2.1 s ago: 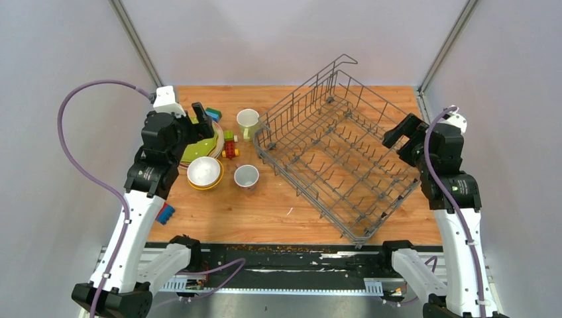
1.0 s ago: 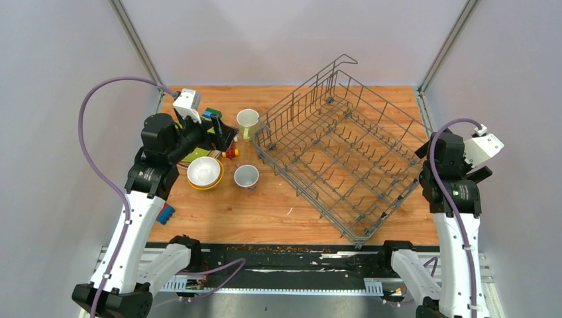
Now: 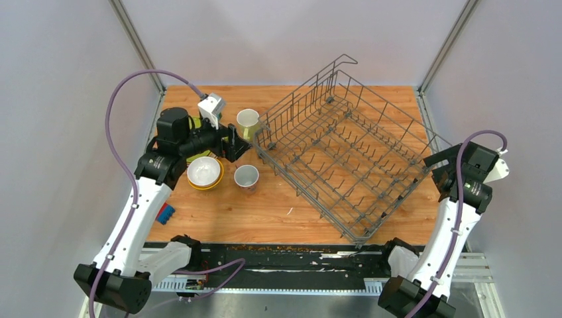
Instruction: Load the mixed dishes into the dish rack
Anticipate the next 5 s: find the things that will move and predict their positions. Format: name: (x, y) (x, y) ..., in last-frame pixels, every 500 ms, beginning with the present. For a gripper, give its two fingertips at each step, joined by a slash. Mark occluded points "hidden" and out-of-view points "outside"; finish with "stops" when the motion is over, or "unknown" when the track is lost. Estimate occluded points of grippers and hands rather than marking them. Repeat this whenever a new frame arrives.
grey wire dish rack: (344, 153) (345, 151) (345, 149) (345, 143) (345, 138) stops
robot's left gripper: (234, 132)/(252, 144) (239, 136)/(256, 148) (240, 136)/(257, 148) (241, 138)/(258, 150) (240, 131)/(258, 141) (225, 119)/(247, 123) (216, 111)/(233, 108) (224, 119)/(238, 114) (232, 122)/(242, 120) (236, 124)/(244, 123) (239, 126)/(241, 125)
robot's right gripper: (429, 163)/(444, 191) (411, 159)/(422, 186) (409, 145)/(420, 169) (413, 123)/(423, 146) (422, 112)/(435, 134) (402, 114)/(415, 132) (371, 122)/(385, 134) (371, 124)/(384, 138) stops

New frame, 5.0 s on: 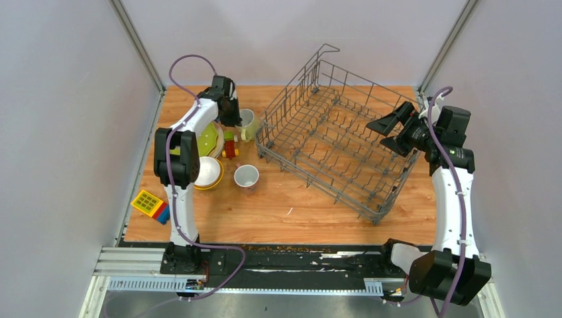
pale yellow-green mug: (247, 123) (242, 123) (227, 117) (237, 107) (260, 108) (284, 117) (297, 126) (299, 124) (298, 119) (296, 114) (302, 122)
robot's left gripper: (239, 126)/(241, 125) (233, 125)/(235, 124) (215, 118)/(217, 117) (220, 104)/(222, 103) (264, 102)/(265, 103) (279, 107)/(280, 107) (296, 121)/(296, 121) (297, 123)/(297, 123) (296, 123)/(296, 121) (292, 115)/(292, 113) (301, 125)/(302, 124)
robot's right gripper: (368, 124)/(380, 139) (366, 125)/(379, 140) (363, 125)/(373, 138) (364, 122)/(370, 129) (357, 125)/(358, 125) (340, 131)/(338, 128) (316, 133)/(314, 132) (308, 130)/(307, 130) (311, 121)/(314, 126) (313, 118)/(316, 127) (310, 121)/(310, 129)

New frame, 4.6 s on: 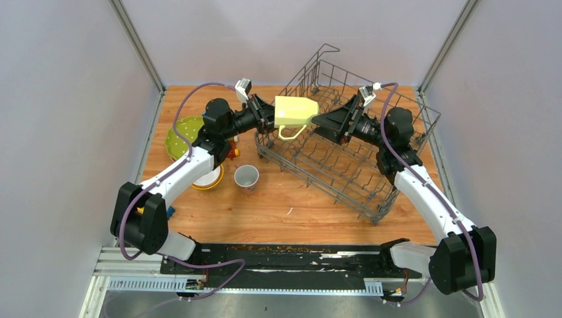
pale yellow-green mug: (296, 112) (305, 125) (308, 131) (308, 123) (308, 121) (308, 121) (310, 123) (319, 124) (335, 118) (352, 102) (362, 98)
robot's left gripper: (293, 116)/(294, 114) (303, 125)/(303, 124) (303, 126)/(304, 126) (309, 122)/(309, 121) (307, 122)/(308, 121) (307, 121)/(308, 120) (309, 126)/(310, 124) (309, 133)/(312, 128) (296, 131)/(308, 128) (285, 137)/(301, 138) (275, 133)/(293, 139)
robot's right gripper: (312, 118)/(314, 128) (310, 123)/(310, 130) (309, 128)/(309, 133) (310, 124)/(312, 127) (309, 119)/(308, 125) (309, 117)/(307, 123) (310, 119)/(308, 125) (323, 118)/(321, 127) (338, 117)/(339, 126) (353, 96)/(363, 105) (359, 92)/(378, 99)

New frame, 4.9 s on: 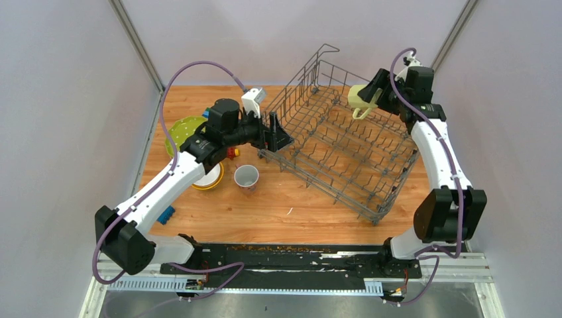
robot's right gripper: (359, 93)/(378, 101) (347, 94)/(370, 91) (347, 99)/(369, 93) (344, 102)/(365, 97) (346, 103)/(366, 97) (346, 104)/(365, 96) (346, 105)/(365, 96) (345, 104)/(363, 95) (343, 109)/(363, 99) (349, 107)/(367, 100) (354, 103)/(370, 100)

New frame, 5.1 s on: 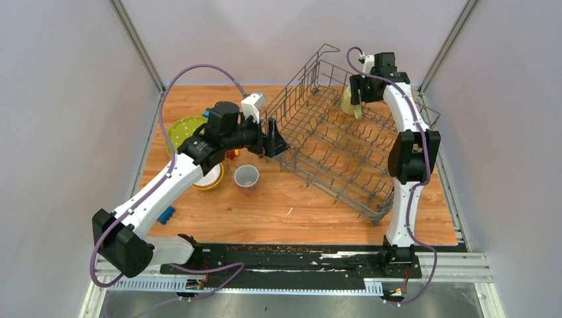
robot's left gripper: (272, 141)/(290, 147) (279, 142)/(296, 151) (299, 152)/(315, 167) (295, 155)/(311, 171) (294, 155)/(310, 171) (294, 155)/(310, 172) (294, 155)/(309, 172) (293, 154)/(309, 171) (292, 155)/(308, 173) (291, 156)/(306, 173) (297, 141)/(313, 160)
robot's right gripper: (354, 103)/(370, 100) (353, 104)/(368, 103) (356, 107)/(368, 109) (360, 104)/(368, 107) (360, 103)/(369, 106) (360, 111)/(376, 111) (369, 108)/(382, 107) (366, 114)/(375, 114) (369, 111)/(372, 110) stops

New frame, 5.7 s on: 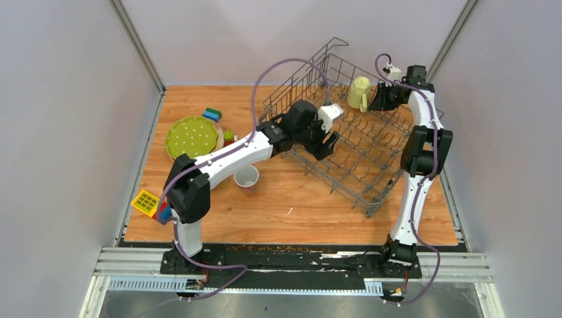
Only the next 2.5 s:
pale yellow-green mug: (359, 94) (359, 94) (359, 95) (358, 98) (353, 105) (345, 114)
grey wire dish rack: (348, 130) (348, 130) (348, 130) (348, 131) (345, 136) (339, 145)
robot's left gripper: (322, 138)/(334, 152) (321, 149)/(329, 158) (322, 148)/(330, 157) (320, 146)/(329, 156) (317, 152)/(327, 163) (302, 172)/(312, 184)
robot's right gripper: (371, 110)/(374, 109) (371, 110)/(374, 110) (371, 110)/(374, 110) (367, 111)/(377, 113) (370, 114)/(385, 119) (358, 117)/(377, 123)

